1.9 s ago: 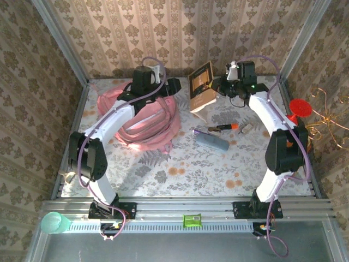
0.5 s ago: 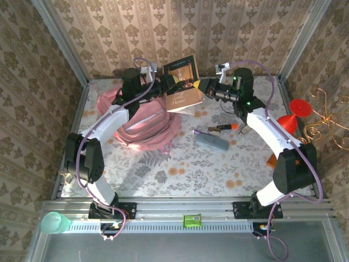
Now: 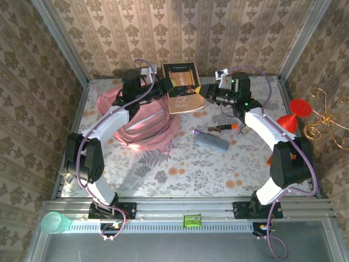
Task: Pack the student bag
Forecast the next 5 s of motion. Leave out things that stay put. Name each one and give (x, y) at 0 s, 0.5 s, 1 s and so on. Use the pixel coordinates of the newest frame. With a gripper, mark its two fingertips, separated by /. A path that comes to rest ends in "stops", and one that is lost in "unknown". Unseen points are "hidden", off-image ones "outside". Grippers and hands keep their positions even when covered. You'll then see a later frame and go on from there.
orange and black book: (183, 88) (185, 92) (186, 90) (186, 93) (196, 100) (197, 106) (196, 111) (188, 121) hidden hidden hidden
pink backpack: (141, 114) (141, 114) (141, 114) (141, 114) (141, 114) (141, 113) (141, 114) (144, 119) (147, 120) (149, 121) (151, 121)
robot's left gripper: (175, 84)/(176, 83) (178, 87)/(179, 86) (177, 85)/(177, 85) (170, 91)/(173, 89) (143, 119)/(157, 122) (148, 122)/(155, 125) (150, 115)/(150, 115) (146, 106)/(146, 106) (150, 107)/(150, 107) (151, 106)/(151, 106) (150, 104)/(150, 104)
robot's right gripper: (197, 90)/(197, 91) (193, 90)/(200, 94) (190, 85)/(191, 87) (193, 88)/(194, 89) (202, 98)/(204, 99) (203, 101)/(204, 102) (203, 107)/(205, 108) (185, 119)/(187, 119) (170, 119)/(172, 120) (157, 107)/(158, 110) (163, 109)/(169, 113)

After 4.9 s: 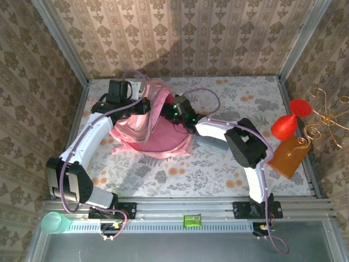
pink backpack: (151, 121) (152, 122) (153, 121) (154, 120) (157, 119) (158, 118) (158, 118) (158, 118) (159, 117) stops
robot's left gripper: (150, 104)/(150, 104) (150, 106)/(151, 106) (153, 111)/(153, 111) (161, 117)/(166, 117) (130, 131)/(143, 128) (129, 149)/(141, 144) (130, 149)/(139, 144) (136, 145)/(139, 143) (139, 140)/(140, 140) (139, 135)/(139, 135) (142, 133)/(142, 133)
robot's right gripper: (159, 109)/(165, 113) (182, 119)/(191, 121) (187, 132)/(190, 132) (195, 120)/(196, 121) (201, 115)/(202, 115) (201, 116)/(201, 116) (200, 116)/(201, 116) (200, 115)/(200, 116) (198, 101)/(205, 103) (185, 108)/(194, 106) (154, 156)/(159, 150)

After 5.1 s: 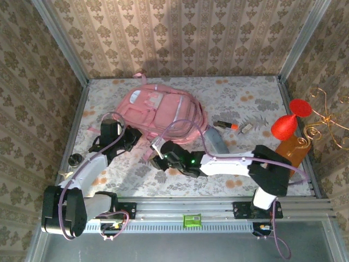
pink backpack: (161, 115) (161, 115) (161, 115) (161, 115) (161, 115) (160, 116) (156, 118) (154, 118) stops
robot's left gripper: (142, 133)/(142, 133) (142, 133)/(142, 133) (142, 132)/(142, 132) (142, 133)/(142, 133) (141, 134)/(141, 134) (139, 138)/(139, 138) (134, 140)/(134, 139) (129, 137)/(136, 134) (157, 133)/(166, 139) (161, 137)/(170, 146) (166, 139)/(167, 140)
robot's right gripper: (153, 158)/(158, 152) (150, 154)/(156, 148) (147, 145)/(153, 141) (152, 142)/(152, 141) (160, 147)/(161, 147) (173, 151)/(174, 151) (189, 151)/(189, 151) (182, 152)/(183, 152) (178, 147)/(179, 146) (177, 144)/(178, 144) (182, 144)/(183, 143)

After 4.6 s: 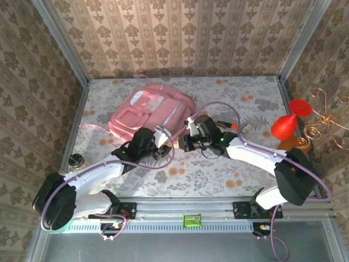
robot's left gripper: (163, 137)/(170, 144) (166, 137)/(166, 137) (162, 139)/(162, 140) (154, 138)/(154, 138) (142, 131)/(154, 136) (161, 133)/(170, 144) (166, 138)/(167, 138) (154, 139)/(154, 139) (139, 134)/(150, 138) (160, 131)/(170, 140) (167, 135)/(173, 141)
robot's right gripper: (178, 144)/(179, 144) (184, 141)/(184, 140) (193, 136)/(194, 135) (188, 137)/(189, 137) (181, 143)/(181, 143) (180, 144)/(181, 144) (181, 143)/(182, 143) (189, 137)/(189, 137) (188, 135)/(188, 135) (182, 138)/(183, 138) (180, 141)/(181, 140)

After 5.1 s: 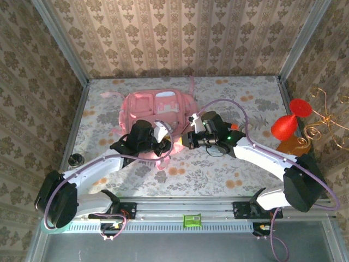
robot's left gripper: (169, 137)/(173, 141) (162, 142)/(163, 142) (156, 137)/(165, 145) (171, 140)/(176, 146) (170, 144)/(170, 145) (166, 143)/(167, 144) (166, 143)/(166, 144) (171, 152)/(175, 157) (130, 131)/(145, 130) (123, 138)/(139, 133) (127, 135)/(142, 130)
robot's right gripper: (181, 141)/(181, 140) (189, 137)/(189, 137) (186, 139)/(186, 139) (182, 143)/(182, 143) (190, 139)/(191, 139) (196, 133)/(196, 133) (195, 133)/(195, 133) (202, 128)/(208, 127) (184, 134)/(193, 131) (183, 132)/(190, 124) (184, 131)/(190, 124)

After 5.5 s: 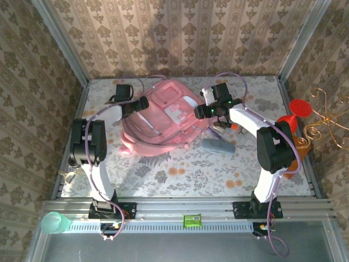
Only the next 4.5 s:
pink backpack: (163, 118) (162, 116) (159, 115) (154, 113) stops
robot's left gripper: (131, 108)/(145, 103) (132, 112)/(147, 108) (138, 125)/(152, 121) (131, 111)/(146, 107) (152, 132)/(164, 132) (158, 133)/(165, 134) (157, 134)/(164, 134) stops
robot's right gripper: (196, 113)/(205, 110) (199, 117)/(210, 115) (199, 124)/(203, 124) (186, 131)/(194, 130) (188, 116)/(196, 117) (191, 117)/(194, 117) stops

